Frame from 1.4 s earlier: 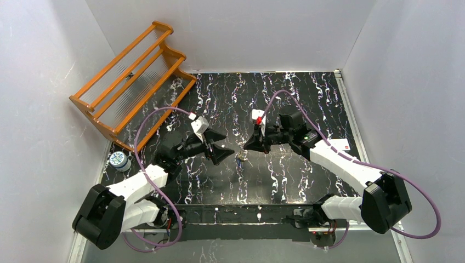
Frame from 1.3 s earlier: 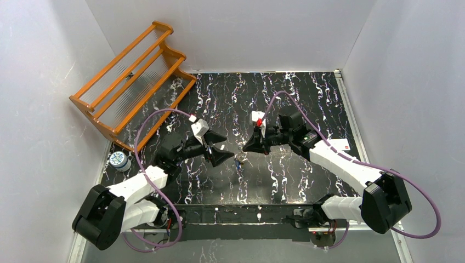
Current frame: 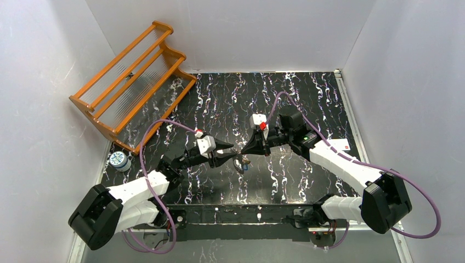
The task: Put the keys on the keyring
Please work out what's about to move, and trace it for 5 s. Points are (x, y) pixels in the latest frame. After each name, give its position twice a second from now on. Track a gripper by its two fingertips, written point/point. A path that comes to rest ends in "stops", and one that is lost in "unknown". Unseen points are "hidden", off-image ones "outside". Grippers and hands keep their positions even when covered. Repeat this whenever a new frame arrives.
metal keyring with tags: (240, 163) (241, 161) (236, 156) (231, 150) (218, 144) (203, 139) (200, 145) (199, 151) (199, 154) stops
robot's left gripper: (234, 145)/(237, 153) (239, 149)/(240, 152) (236, 146)/(237, 147) (228, 138)/(228, 139) (220, 138)/(221, 139) (199, 130)/(200, 131) (191, 134)/(192, 135) (196, 144)/(197, 145) (196, 146)/(197, 147) stops
robot's right gripper: (241, 152)/(241, 152) (241, 152)/(241, 152) (242, 151)/(242, 141) (245, 143)/(251, 120) (243, 137)/(253, 119) (240, 131)/(254, 123) (231, 140)/(238, 139) (216, 145)/(223, 145) (216, 154)/(221, 154) (219, 153)/(224, 153) (222, 155)/(224, 154)

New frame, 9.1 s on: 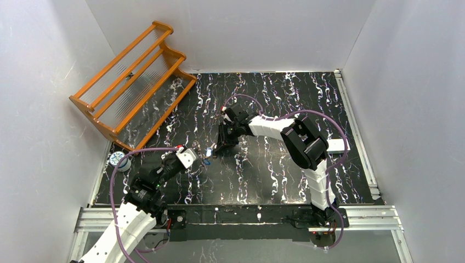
metal keyring with tags: (201, 157) (201, 157) (200, 161) (199, 163) (199, 163) (199, 163) (201, 160) (211, 153) (223, 150) stops
key with blue tag: (209, 151) (209, 151) (209, 152) (209, 152) (208, 152) (208, 150) (214, 139) hidden hidden (235, 138) (231, 137)
robot's left gripper: (198, 149)/(199, 150) (198, 150)/(198, 151) (193, 152)/(194, 153) (192, 153)/(193, 154) (192, 153)/(193, 154) (192, 153)/(193, 154) (194, 151)/(195, 152) (209, 145)/(209, 146) (224, 140)/(224, 141) (224, 136)/(225, 137) (223, 136)/(224, 137)
robot's right gripper: (217, 150)/(219, 150) (220, 148)/(226, 145) (213, 140)/(216, 138) (210, 147)/(214, 146) (209, 149)/(211, 148) (210, 150)/(210, 150) (214, 132)/(214, 132) (234, 128)/(234, 128) (241, 128)/(241, 128) (238, 134)/(238, 134) (231, 134)/(231, 134)

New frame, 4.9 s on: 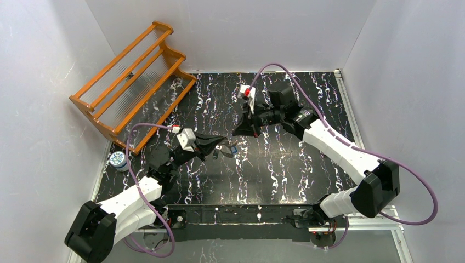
key with blue tag: (232, 137) (230, 139) (228, 141) (227, 142) (228, 143) (229, 150) (228, 154) stops
robot's right gripper: (232, 133)/(232, 133) (228, 141)/(228, 141) (227, 139)/(227, 139) (227, 136)/(227, 136) (227, 136)/(227, 136) (229, 143)/(234, 126) (233, 141)/(237, 119) (228, 140)/(229, 130) (228, 145)/(228, 137) (225, 142)/(225, 142) (225, 142)/(225, 142)

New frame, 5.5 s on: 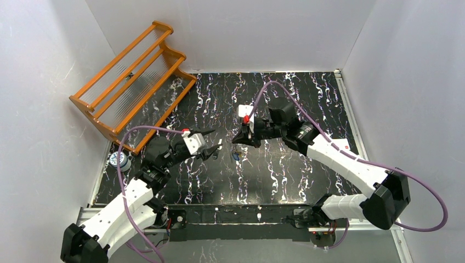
metal keyring with tags: (235, 152) (236, 158) (233, 173) (232, 176) (232, 177) (231, 176) (229, 175) stops
key with blue tag: (235, 156) (236, 163) (235, 181) (233, 179) (232, 179) (231, 179) (229, 178) (231, 177) stops
robot's left gripper: (216, 130)/(222, 143) (217, 137)/(221, 148) (219, 152)/(222, 161) (225, 161)/(226, 168) (228, 168)/(229, 170) (230, 168)/(230, 170) (227, 166)/(228, 167) (226, 162)/(227, 163) stops
robot's right gripper: (232, 141)/(232, 141) (232, 149)/(232, 149) (232, 167)/(232, 167) (231, 168)/(231, 168) (231, 169)/(231, 169) (231, 169)/(231, 169) (231, 165)/(232, 159) (232, 167)/(234, 154) (230, 160)/(230, 153) (229, 163)/(229, 155) (228, 162)/(228, 161)

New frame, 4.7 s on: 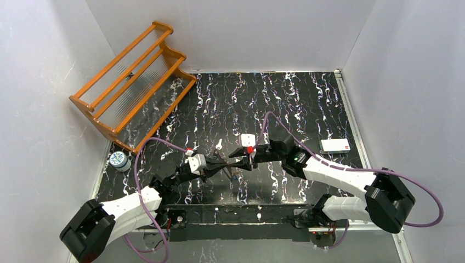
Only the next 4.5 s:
robot's left gripper: (228, 162)/(228, 164) (228, 162)/(228, 163) (226, 156)/(228, 163) (223, 152)/(226, 160) (223, 164)/(224, 170) (218, 165)/(220, 171) (219, 168)/(221, 174) (221, 170)/(222, 171) (220, 168)/(220, 169) (218, 165)/(219, 166)
robot's right gripper: (228, 165)/(228, 157) (228, 162)/(228, 162) (228, 162)/(228, 162) (229, 162)/(229, 162) (224, 169)/(224, 169) (222, 171)/(222, 171) (221, 170)/(221, 170) (222, 170)/(222, 170) (222, 166)/(222, 161) (224, 167)/(224, 157)

